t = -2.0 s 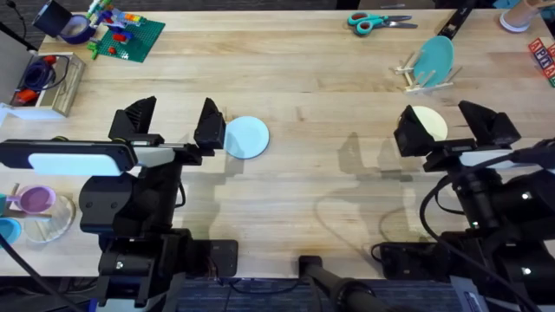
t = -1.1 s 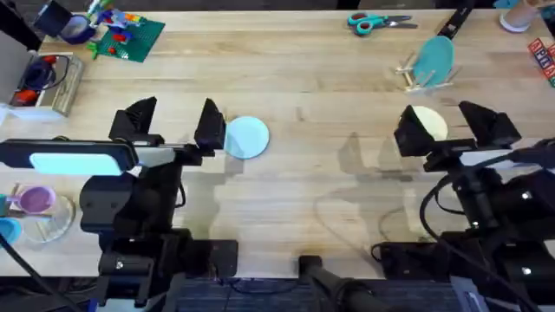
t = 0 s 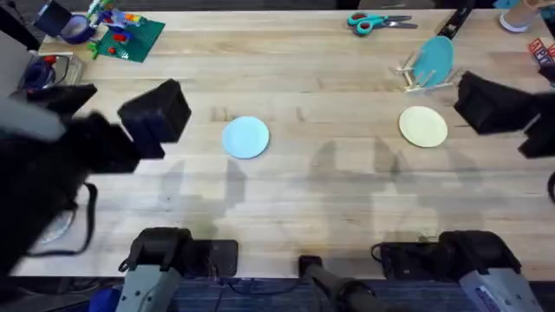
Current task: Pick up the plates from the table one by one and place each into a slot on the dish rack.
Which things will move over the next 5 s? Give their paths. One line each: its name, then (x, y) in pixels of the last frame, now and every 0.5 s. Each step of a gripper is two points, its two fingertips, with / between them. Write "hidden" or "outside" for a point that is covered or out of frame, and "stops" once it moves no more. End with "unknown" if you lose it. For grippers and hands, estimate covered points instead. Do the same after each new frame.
robot's left gripper: (92, 85)/(163, 79) (98, 59)/(168, 53) (112, 64)/(177, 59) (150, 66)/(150, 66) (169, 73)/(169, 73) (203, 98)/(203, 98) (215, 105)/(215, 105) (224, 119)/(225, 119) (228, 124)/(228, 124) (229, 126)/(229, 126) (221, 125)/(221, 125)
robot's right gripper: (473, 75)/(545, 69) (459, 67)/(524, 63) (455, 72)/(518, 69) (456, 72)/(520, 68) stops

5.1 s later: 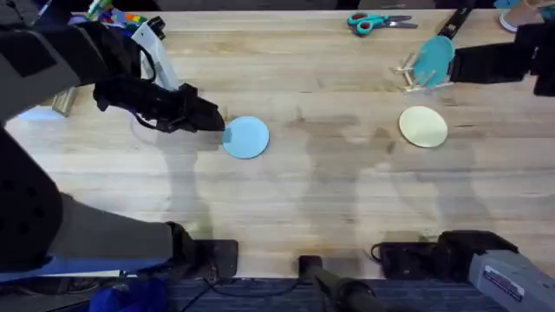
robot's right gripper: (457, 67)/(521, 64) (457, 67)/(521, 64) (457, 67)/(521, 64) (453, 68)/(515, 65) (400, 70)/(438, 86) (348, 81)/(383, 96) (306, 106)/(341, 115) (277, 121)/(312, 126) (264, 114)/(299, 123) (252, 119)/(286, 129) (237, 119)/(271, 131)

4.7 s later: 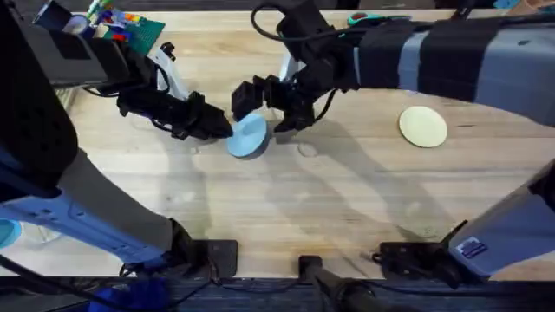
light blue plate: (246, 134) (246, 134) (246, 134) (245, 134) (244, 134) (243, 134) (243, 135) (256, 127) (307, 84) (359, 47) (414, 33)
robot's left gripper: (229, 132)/(229, 132) (229, 132)/(229, 132) (229, 132)/(229, 132) (229, 131)/(229, 131) (229, 131)/(229, 131) (229, 131)/(229, 131) (227, 124)/(227, 124) (210, 77)/(210, 77) (193, 68)/(193, 68) (179, 78)/(179, 78) (155, 79)/(203, 79)
robot's right gripper: (242, 118)/(277, 128) (237, 121)/(270, 133) (235, 123)/(268, 135) (229, 125)/(263, 136) (240, 128)/(256, 133) (248, 129)/(248, 129) (246, 130)/(246, 130) (254, 128)/(254, 128) (295, 89)/(295, 89) (364, 41)/(364, 41) (425, 18)/(425, 18)

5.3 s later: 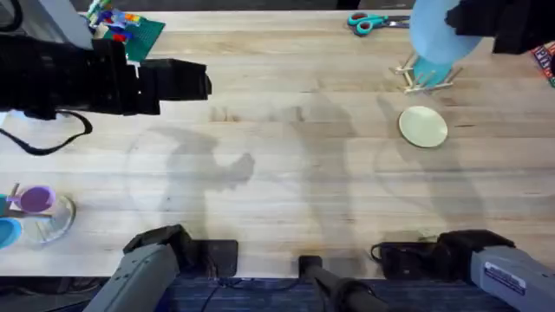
light blue plate: (447, 24) (481, 22) (507, 25) (494, 25) (492, 27) (483, 33) (468, 35) (458, 31) (456, 34) (444, 42) (435, 48)
robot's right gripper: (454, 15)/(454, 15) (490, 11)/(490, 11) (517, 15)/(517, 15) (503, 15)/(503, 15) (500, 20)/(500, 20) (489, 29)/(489, 29) (479, 30)/(479, 30) (467, 29)/(467, 29) (457, 34)/(457, 34) (449, 37)/(449, 37) (443, 42)/(443, 42)

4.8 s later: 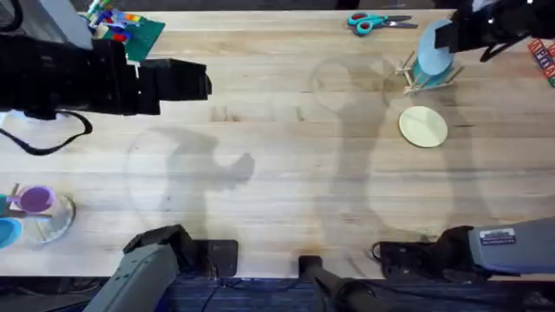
light blue plate: (437, 47) (432, 50) (427, 52) (423, 55) (422, 58) (422, 61) stops
robot's right gripper: (443, 43)/(443, 43) (442, 42)/(442, 42) (432, 45)/(432, 45) (428, 50)/(428, 50) (428, 50)/(428, 50) (426, 50)/(429, 49) (425, 50)/(430, 49) (427, 44)/(438, 42) (457, 13)/(472, 10) (462, 37)/(525, 25) (460, 72)/(521, 72)

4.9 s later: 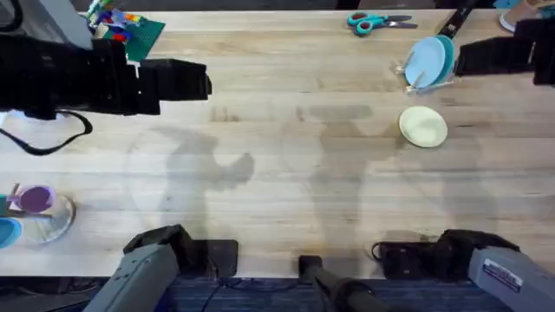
robot's left gripper: (157, 84)/(204, 83) (191, 80)/(191, 80) (255, 75)/(255, 75) (341, 82)/(341, 82) (383, 98)/(383, 98) (400, 103)/(400, 103) (416, 117)/(416, 117) (407, 120)/(407, 120) (428, 116)/(428, 116) (416, 118)/(416, 118) (408, 126)/(408, 126)
robot's right gripper: (463, 66)/(525, 65) (470, 73)/(533, 75) (470, 72)/(532, 75) (469, 77)/(530, 80) (469, 83)/(532, 87) (482, 86)/(547, 93) (486, 85)/(551, 94) stops

